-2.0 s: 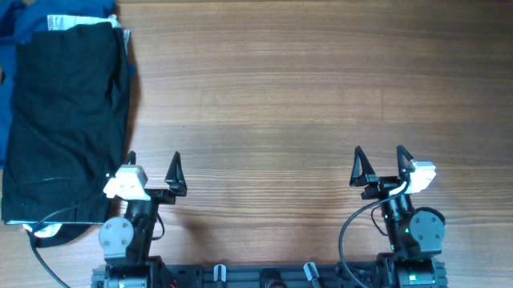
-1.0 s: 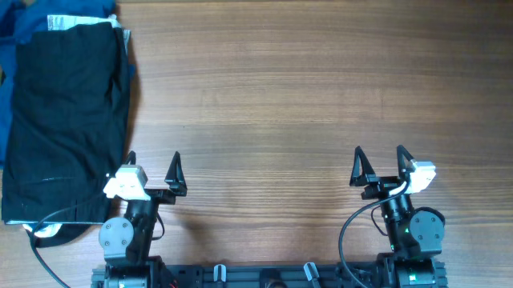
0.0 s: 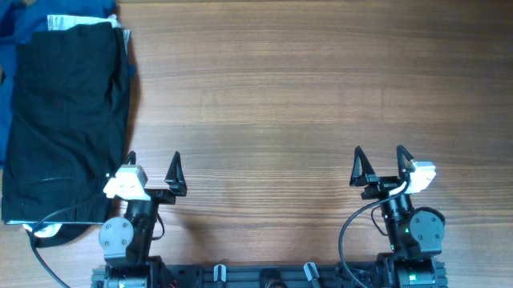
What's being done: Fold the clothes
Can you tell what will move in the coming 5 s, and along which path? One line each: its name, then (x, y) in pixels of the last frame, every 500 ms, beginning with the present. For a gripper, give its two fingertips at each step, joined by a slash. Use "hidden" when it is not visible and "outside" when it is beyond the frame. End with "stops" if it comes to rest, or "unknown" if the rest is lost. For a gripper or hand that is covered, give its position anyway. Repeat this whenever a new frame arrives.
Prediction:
robot's left gripper: (135, 152)/(176, 154) (135, 152)/(176, 154) (135, 152)/(176, 154) (135, 152)/(176, 154) (135, 152)/(176, 154) (135, 152)/(176, 154) (135, 152)/(176, 154) (135, 149)/(175, 150) (113, 106)/(158, 96) outside/(36, 87) (6, 169)/(33, 148)
robot's right gripper: (359, 149)/(398, 147) (359, 149)/(398, 147) (359, 149)/(398, 147) (359, 149)/(398, 147) (359, 149)/(398, 147) (359, 149)/(398, 147) (359, 149)/(398, 147) (365, 143)/(405, 139) (348, 81)/(390, 74) (322, 64)/(355, 59) (321, 69)/(353, 64)

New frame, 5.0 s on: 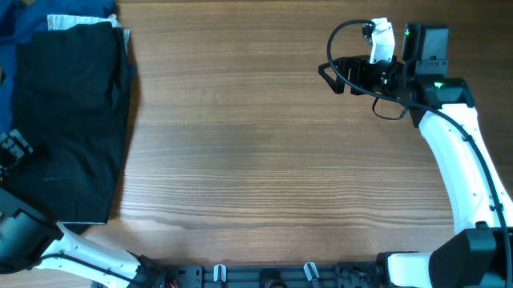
black shorts: (68, 124) (69, 122) (178, 82) (281, 104) (281, 104) (281, 104) (276, 91) (265, 97) (196, 120) (137, 133) (244, 61)
robot's left gripper: (6, 169)/(33, 148) (40, 146)/(40, 146) (232, 77)/(232, 77) (279, 84)/(311, 88) (196, 71)/(233, 74) (278, 110)/(301, 126) (241, 59)/(241, 59) (241, 63)/(241, 63) (151, 1)/(152, 1) (137, 11)/(137, 11) (250, 34)/(251, 34)
robot's right gripper: (321, 69)/(353, 64) (323, 68)/(351, 64) (407, 51)/(434, 58) (422, 66)/(451, 76) (331, 94)/(353, 101) (387, 89)/(409, 106) (329, 133)/(353, 141) (297, 180)/(301, 181) (445, 39)/(445, 39) (465, 53)/(472, 55) (403, 59)/(423, 63)

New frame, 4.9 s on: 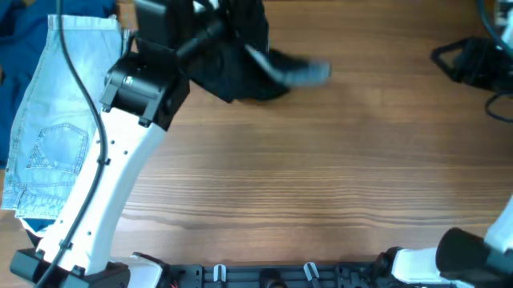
black shorts: (242, 53) (250, 94) (250, 93) (260, 121) (270, 149) (291, 155) (291, 114) (288, 101) (287, 98) (287, 99) (286, 106)
robot's left gripper: outside (241, 75)/(241, 75) (225, 76)/(225, 76) (207, 57)/(208, 57) (155, 64)/(155, 64) (158, 126)/(158, 126) (220, 29)/(225, 27) (180, 34)/(214, 18) (182, 104)/(219, 95) stops
robot's right gripper: (431, 53)/(451, 58) (302, 105)/(324, 106) (278, 122)/(304, 119) (348, 81)/(349, 81) (456, 75)/(456, 75) (453, 119)/(453, 119) (370, 18)/(370, 18) (344, 21)/(377, 24) (319, 87)/(354, 89) (313, 173)/(338, 175) (314, 166)/(334, 169)

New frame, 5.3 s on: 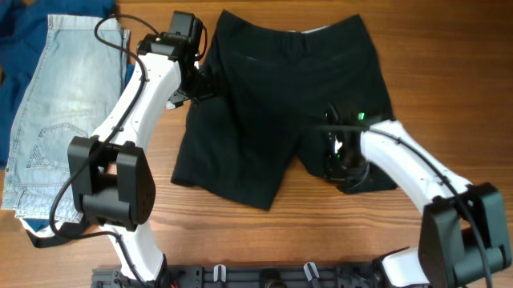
black shorts: (285, 110) (289, 116) (294, 116) (314, 116) (332, 114) (314, 118) (270, 128) (271, 127) (285, 116) (294, 110) (294, 110)
robot's left gripper: (185, 101)/(222, 92) (185, 101)/(222, 92) (188, 80)/(225, 72) (190, 72)/(226, 65) (219, 42)/(251, 46) (230, 69)/(230, 69) (154, 131)/(175, 123) (139, 104)/(173, 90) (143, 92)/(177, 77) (142, 107)/(178, 96) (162, 113)/(194, 113)
robot's right gripper: (339, 184)/(339, 184) (325, 145)/(360, 146) (336, 149)/(366, 156) (392, 107)/(413, 123) (393, 40)/(427, 55) (357, 55)/(396, 67) (346, 127)/(381, 142) (349, 164)/(351, 165) (379, 100)/(380, 101) (382, 77)/(407, 89) (339, 166)/(368, 176)

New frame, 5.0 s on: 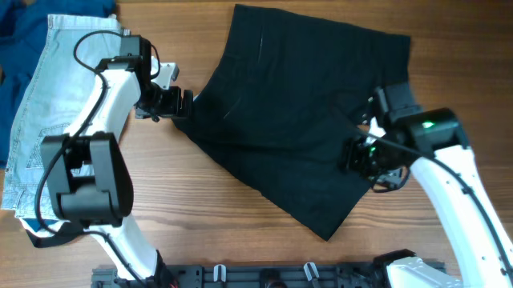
black shorts: (294, 110) (297, 110) (299, 108) (295, 107) (291, 117) (281, 111) (272, 104) (265, 99) (267, 100) (268, 100) (248, 107)
robot's left gripper: (162, 113)/(194, 113) (192, 126)/(192, 126) (192, 129)/(192, 129) (184, 124)/(184, 124) (172, 133)/(172, 133) (167, 125)/(167, 125) (164, 79)/(164, 79) (152, 84)/(180, 66) (143, 112)/(176, 104) (183, 104)/(183, 104) (158, 95)/(158, 95)
robot's right gripper: (339, 166)/(368, 176) (318, 222)/(346, 233) (332, 226)/(333, 226) (417, 141)/(417, 141) (430, 127)/(430, 128) (367, 55)/(367, 55) (350, 47)/(350, 47) (332, 53)/(363, 55) (315, 70)/(348, 65) (317, 68)/(346, 63) (321, 77)/(322, 77)

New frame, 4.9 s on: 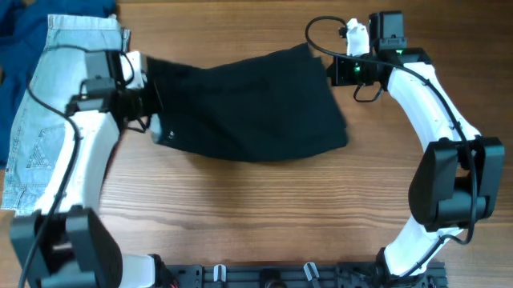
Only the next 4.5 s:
black shorts: (250, 106) (240, 111) (271, 116) (269, 114) (265, 114) (300, 85) (362, 55) (416, 42) stops
robot's left gripper: (162, 98)/(162, 98) (167, 89)/(167, 89) (277, 90)/(277, 90) (241, 89)/(274, 82) (127, 91)/(163, 71) (126, 91)/(163, 71) (125, 83)/(161, 63) stops
robot's right gripper: (328, 72)/(328, 72) (298, 99)/(298, 99) (295, 98)/(295, 98) (313, 63)/(340, 65) (285, 101)/(312, 94) (289, 86)/(290, 86) (448, 79)/(448, 80) (429, 72)/(429, 73) (433, 37)/(458, 65) (396, 49)/(438, 53)

